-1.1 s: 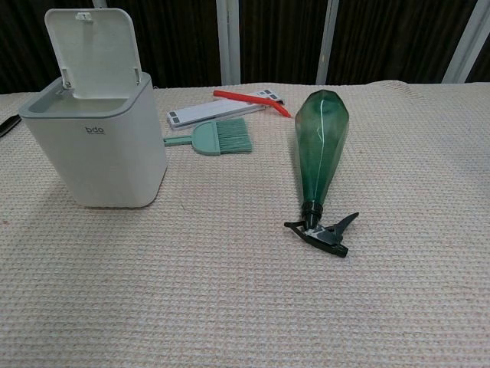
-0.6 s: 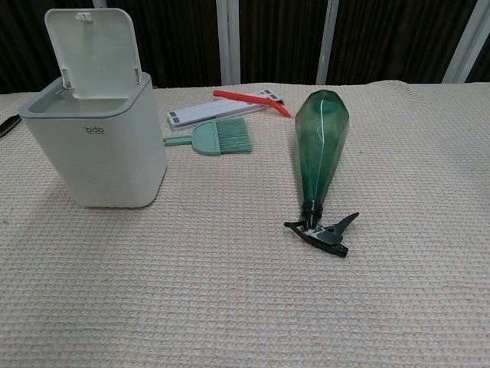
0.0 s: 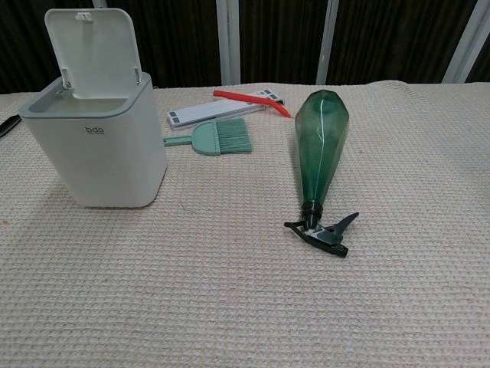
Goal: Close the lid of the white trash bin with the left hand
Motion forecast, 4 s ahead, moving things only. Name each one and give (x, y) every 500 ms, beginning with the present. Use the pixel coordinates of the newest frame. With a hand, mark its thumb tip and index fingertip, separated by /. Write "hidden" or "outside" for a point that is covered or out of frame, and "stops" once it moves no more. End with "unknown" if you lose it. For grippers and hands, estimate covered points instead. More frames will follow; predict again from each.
white trash bin with hinged lid: (99, 119) (99, 119) (99, 119) (99, 119) (98, 120) (96, 126) (97, 136) (100, 140) (102, 138)
left robot hand: outside outside outside (68, 16)/(91, 14) (65, 24)/(92, 23) (43, 39)/(80, 42) (17, 72)/(67, 80) (16, 96)/(68, 100) (25, 98)/(76, 98)

